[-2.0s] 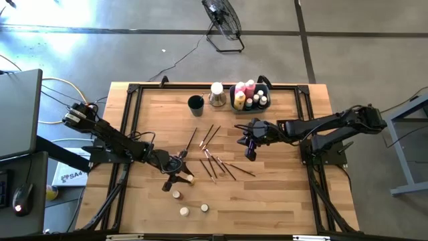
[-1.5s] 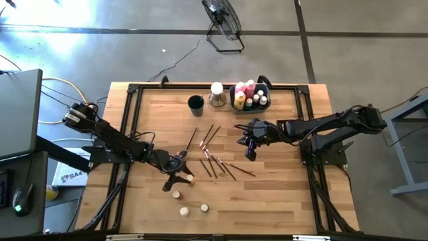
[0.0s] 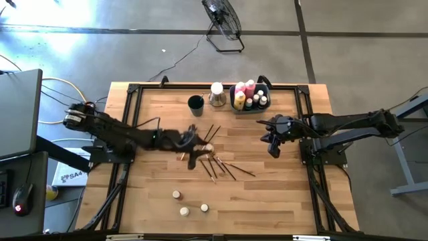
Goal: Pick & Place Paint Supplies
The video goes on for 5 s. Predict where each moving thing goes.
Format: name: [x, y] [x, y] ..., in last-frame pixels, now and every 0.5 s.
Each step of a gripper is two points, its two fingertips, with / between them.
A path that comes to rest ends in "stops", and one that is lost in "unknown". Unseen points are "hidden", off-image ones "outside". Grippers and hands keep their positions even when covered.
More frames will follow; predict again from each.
small yellow paint bottle: [209, 150] [230, 139] [245, 133] stops
robot's left gripper: [212, 146]/[213, 151] [233, 133]/[234, 138] [248, 127]/[249, 132] [250, 129]/[251, 133] [249, 128]/[251, 133] [250, 128]/[251, 134] [248, 124]/[250, 134] [246, 124]/[248, 134] [237, 123]/[237, 134] [202, 129]/[201, 142] [170, 151]/[164, 163]
robot's right gripper: [261, 140]/[261, 140] [261, 140]/[261, 140] [262, 146]/[262, 146] [263, 148]/[263, 148] [263, 148]/[263, 148] [263, 148]/[263, 148] [264, 149]/[264, 149] [264, 148]/[264, 148] [262, 147]/[262, 147] [258, 142]/[258, 142] [250, 143]/[250, 143]

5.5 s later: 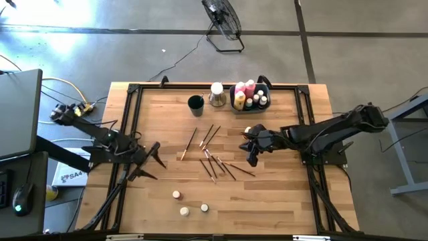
robot's left gripper: [166, 169]/[158, 180] [170, 167]/[165, 179] [172, 159]/[169, 171] [172, 151]/[170, 160] [172, 151]/[170, 161] [172, 151]/[170, 160] [171, 143]/[171, 152] [174, 135]/[179, 144] [176, 142]/[183, 148] [174, 148]/[181, 154] [177, 152]/[184, 158]
robot's right gripper: [240, 147]/[240, 147] [238, 152]/[238, 152] [238, 155]/[238, 155] [233, 148]/[233, 148] [233, 156]/[233, 156] [231, 151]/[231, 151] stops

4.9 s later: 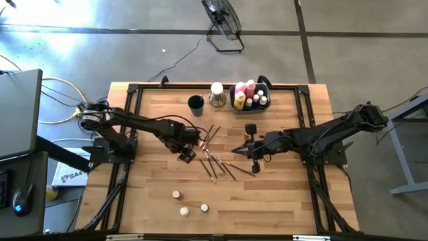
paintbrush with orange bristles: [189, 144] [189, 144] [189, 144] [189, 144] [189, 144] [189, 143] [187, 139] [186, 130] [189, 122] [191, 126] [197, 128]
robot's left gripper: [177, 150]/[184, 156] [178, 153]/[185, 159] [178, 154]/[185, 160] [181, 156]/[184, 159] [181, 158]/[182, 159] [180, 159]/[180, 159] [174, 150]/[174, 150] [170, 143]/[170, 143] [174, 139]/[174, 139] [177, 141]/[177, 141] [183, 145]/[183, 145]
robot's right gripper: [233, 151]/[233, 151] [233, 152]/[233, 152] [233, 152]/[233, 152] [233, 152]/[233, 152] [233, 152]/[233, 152] [233, 152]/[233, 152] [233, 152]/[233, 152] [231, 147]/[231, 147] [226, 145]/[226, 145] [213, 148]/[213, 147] [201, 152]/[201, 145]

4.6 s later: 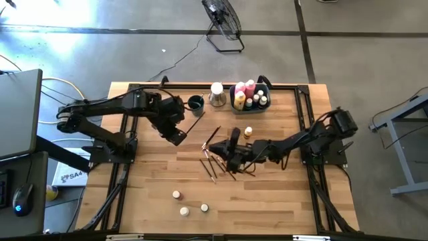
paintbrush with orange bristles: [192, 127] [198, 129] [198, 129] [198, 131] [198, 131] [199, 131] [199, 130] [200, 129] [201, 128] stops
robot's left gripper: [178, 143]/[178, 143] [183, 145]/[183, 145] [184, 146]/[184, 146] [183, 146]/[183, 146] [183, 146]/[183, 146] [183, 146]/[183, 146] [184, 146]/[184, 146] [183, 146]/[184, 146] [181, 148]/[184, 150] [176, 154]/[178, 156] [164, 139]/[166, 142]
robot's right gripper: [209, 149]/[210, 147] [199, 150]/[199, 143] [201, 133]/[201, 127] [202, 124]/[202, 119] [202, 125]/[202, 123] [202, 125]/[202, 123] [203, 125]/[203, 124] [203, 125]/[203, 124] [204, 123]/[204, 122] [210, 123]/[210, 123] [215, 119]/[215, 119]

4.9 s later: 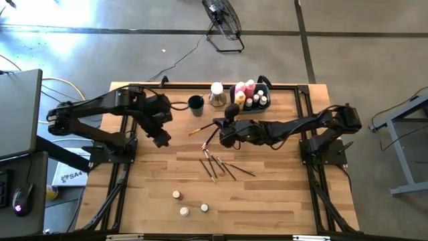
paintbrush with orange bristles: [203, 128] [204, 131] [204, 133] [200, 138] [197, 139] [196, 142] stops
robot's left gripper: [165, 142]/[168, 145] [160, 115]/[163, 120] [166, 122]/[168, 128] [163, 135]/[164, 142] [165, 135]/[166, 141] [172, 140]/[173, 147] [188, 138]/[188, 145] [193, 138]/[193, 145] [196, 139]/[196, 145] [200, 139]/[200, 146] [200, 142]/[200, 142]
robot's right gripper: [214, 120]/[215, 120] [215, 125]/[215, 125] [207, 135]/[207, 135] [199, 141]/[199, 140] [195, 140]/[195, 139] [196, 145]/[196, 145] stops

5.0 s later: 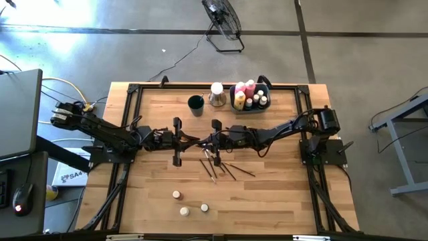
paintbrush with orange bristles: [195, 142] [195, 142] [192, 135] [187, 118] [185, 102] [188, 96] [193, 97] [197, 98] [198, 99] stops
robot's left gripper: [200, 142]/[200, 142] [201, 142]/[201, 142] [199, 139]/[199, 140] [195, 115]/[195, 115] [190, 93]/[190, 93] [197, 90]/[197, 91] [200, 94]/[200, 94] [199, 94]/[200, 96] [194, 86]/[196, 89] [186, 93]/[187, 96] [179, 109]/[179, 111]
robot's right gripper: [197, 144]/[197, 143] [197, 144]/[197, 143] [199, 145]/[199, 138] [212, 147]/[213, 138] stops

